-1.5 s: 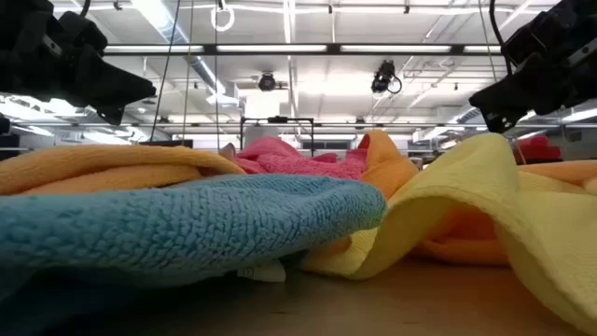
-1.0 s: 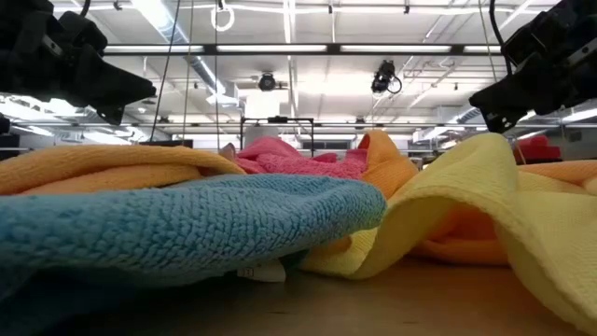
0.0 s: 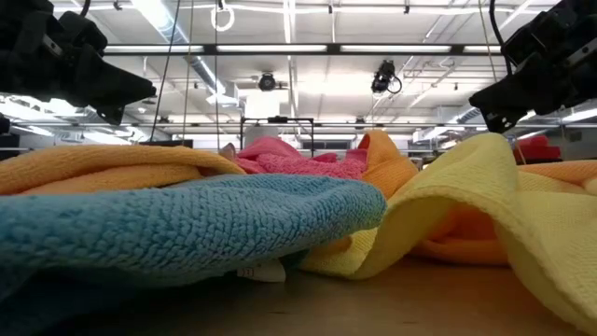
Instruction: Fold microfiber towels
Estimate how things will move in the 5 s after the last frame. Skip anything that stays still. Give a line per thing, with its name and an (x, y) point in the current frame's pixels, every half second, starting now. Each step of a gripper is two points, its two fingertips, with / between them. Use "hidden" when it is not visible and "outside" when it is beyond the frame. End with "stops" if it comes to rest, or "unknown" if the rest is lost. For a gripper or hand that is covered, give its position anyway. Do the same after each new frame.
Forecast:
robot's left gripper: (157, 93)/(153, 88) (157, 93)/(153, 88) (157, 93)/(153, 88) (157, 93)/(154, 88) (157, 93)/(154, 88) (157, 93)/(154, 88) (159, 77)/(155, 75) (156, 75)/(151, 70) stops
robot's right gripper: (473, 102)/(469, 105) (473, 103)/(469, 105) (469, 102)/(466, 105) (443, 50)/(442, 54) (435, 57)/(433, 60) (438, 70)/(435, 73) (408, 54)/(405, 57) (392, 79)/(383, 84) (337, 111)/(328, 114) (316, 160)/(309, 157) (324, 173)/(320, 171)

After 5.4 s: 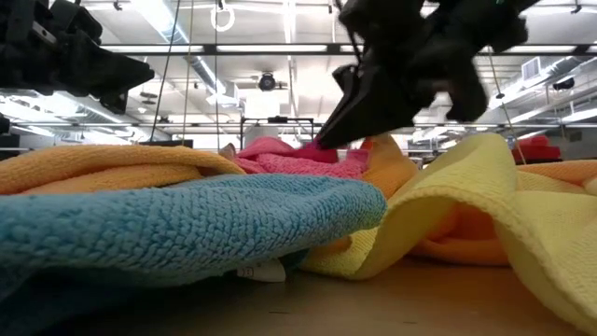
pink microfiber towel: (298, 163) (302, 149) (310, 114) (312, 84) (315, 54) (326, 9) (354, 19) (356, 60) (354, 86) (355, 93) (356, 95)
robot's left gripper: (156, 76)/(151, 71) (156, 76)/(151, 71) (156, 77)/(151, 71) (156, 77)/(151, 71) (157, 67)/(152, 61) (155, 37)/(150, 30) outside outside (205, 2)/outside (247, 20)/(243, 11) (304, 35)/(306, 29)
robot's right gripper: (320, 145)/(318, 144) (335, 98)/(335, 98) outside outside outside outside outside outside outside outside outside

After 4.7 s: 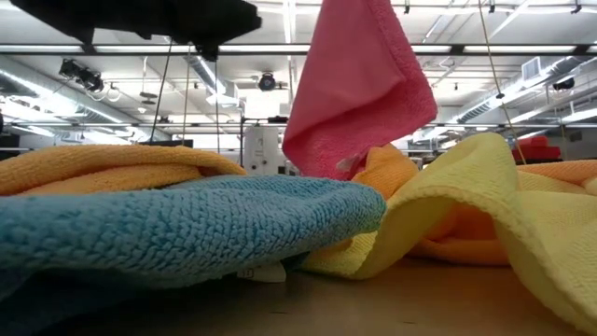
robot's left gripper: (266, 25)/(262, 16) (334, 49)/(342, 50) (402, 55)/(418, 80) (393, 78)/(401, 110) (365, 52)/(372, 72) (386, 56)/(395, 76) (383, 80)/(395, 106) (375, 84)/(386, 105) (379, 92)/(381, 97) (381, 99)/(386, 109) (371, 99)/(376, 110)

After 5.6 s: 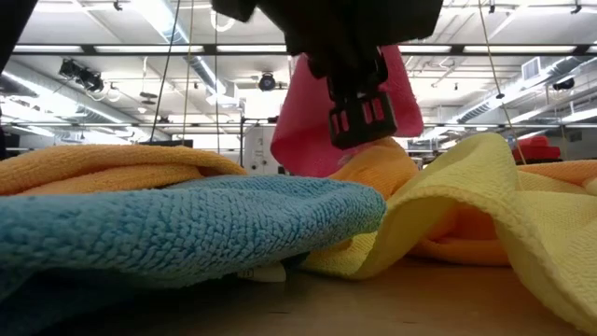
pink microfiber towel: (346, 99) (358, 95) (362, 90) (341, 75) (353, 67) (383, 50) (529, 13) (510, 45) (444, 95) (378, 145) (382, 154)
robot's left gripper: (374, 86)/(374, 86) (376, 42)/(376, 42) outside outside outside outside outside outside (251, 15)/(252, 15) (234, 67)/(234, 68) (221, 74)/(221, 74)
robot's right gripper: outside outside outside outside outside outside outside outside (385, 28)/(385, 29) (361, 74)/(361, 75) (390, 75)/(387, 82)

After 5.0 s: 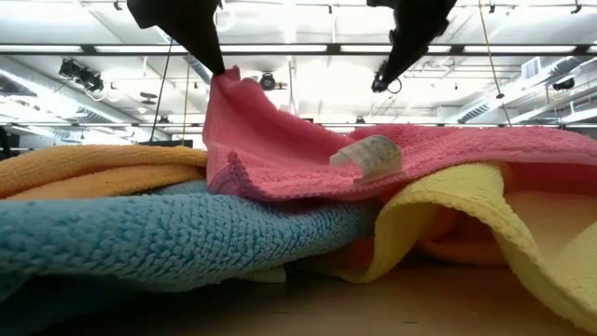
pink microfiber towel: (382, 154) (401, 163) (401, 163) (401, 163) (401, 163) (401, 163) (401, 163) (401, 165) (347, 156) (257, 140) (316, 145)
robot's left gripper: (221, 74)/(221, 74) (214, 73)/(215, 75) (218, 88)/(209, 95) (235, 166)/(207, 195) (240, 137)/(216, 160) (252, 159)/(217, 190) (247, 174)/(209, 202) (262, 176)/(229, 204) (233, 186)/(231, 187) (47, 90)/(43, 91) (116, 88)/(113, 89)
robot's right gripper: (390, 75)/(387, 82) (435, 47)/(414, 64) (493, 37)/(459, 59) (502, 31)/(467, 54) (500, 31)/(465, 55) (499, 32)/(465, 55) (499, 32)/(465, 55) (499, 32)/(465, 55) (499, 32)/(465, 55) (519, 39)/(481, 64) (520, 41)/(483, 65)

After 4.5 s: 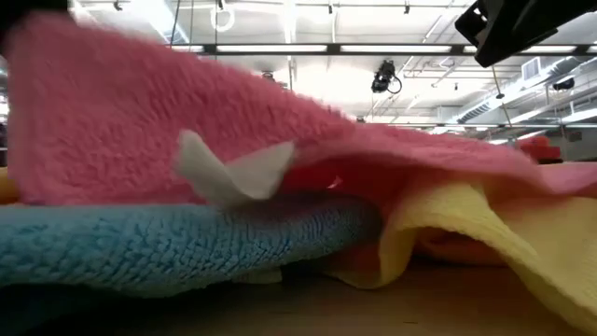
pink microfiber towel: (257, 140) (316, 145) (375, 150) (417, 156) (429, 164) (432, 168) (432, 168) (432, 168) (432, 168) (432, 168) (428, 165)
robot's left gripper: (47, 90)/(43, 91) (116, 88)/(113, 89) (346, 89)/(343, 93) (420, 108)/(420, 110) (436, 139)/(436, 143) (436, 99)/(435, 116) (292, 115)/(284, 123) (265, 141)/(257, 145) (261, 166)/(247, 168) (261, 173)/(255, 175) (265, 155)/(265, 155)
robot's right gripper: (519, 39)/(481, 64) (520, 41)/(483, 65) outside/(554, 55) outside/(585, 23) outside outside outside outside outside outside outside

